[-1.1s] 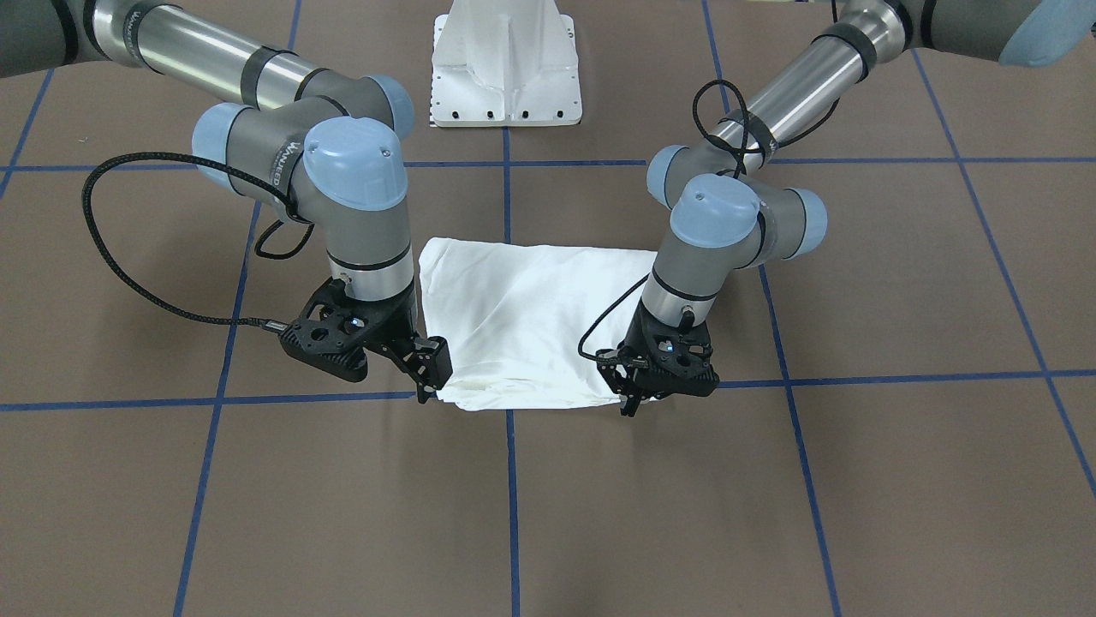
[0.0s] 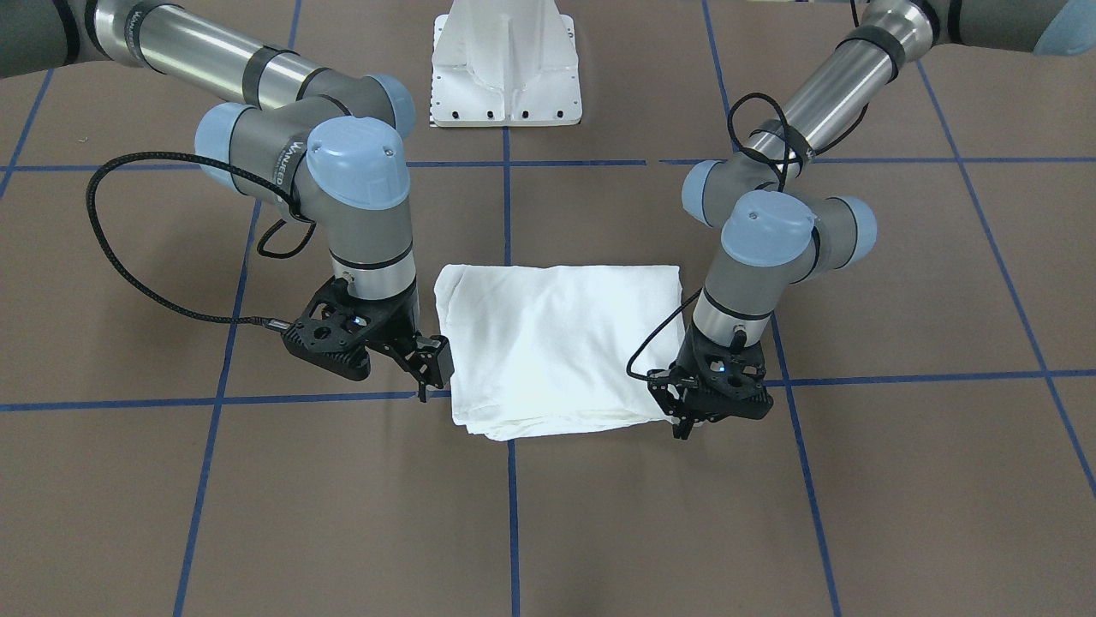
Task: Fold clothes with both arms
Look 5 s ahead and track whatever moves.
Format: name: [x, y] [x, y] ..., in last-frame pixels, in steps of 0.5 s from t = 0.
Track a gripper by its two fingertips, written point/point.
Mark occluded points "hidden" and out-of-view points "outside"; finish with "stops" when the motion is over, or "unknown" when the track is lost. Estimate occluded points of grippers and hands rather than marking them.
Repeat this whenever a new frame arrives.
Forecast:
robot's left gripper: [680, 435]/[678, 434] [691, 440]/[689, 440] [695, 439]/[688, 437] [755, 425]/[693, 405] [850, 356]/[781, 326] [1016, 312]/[939, 283] outside/[1044, 280] outside/[1078, 228] outside outside outside
robot's right gripper: [424, 396]/[363, 370] [425, 395]/[364, 370] [426, 393]/[364, 369] [394, 400]/[328, 379] [237, 404]/[158, 398] outside outside outside outside stops

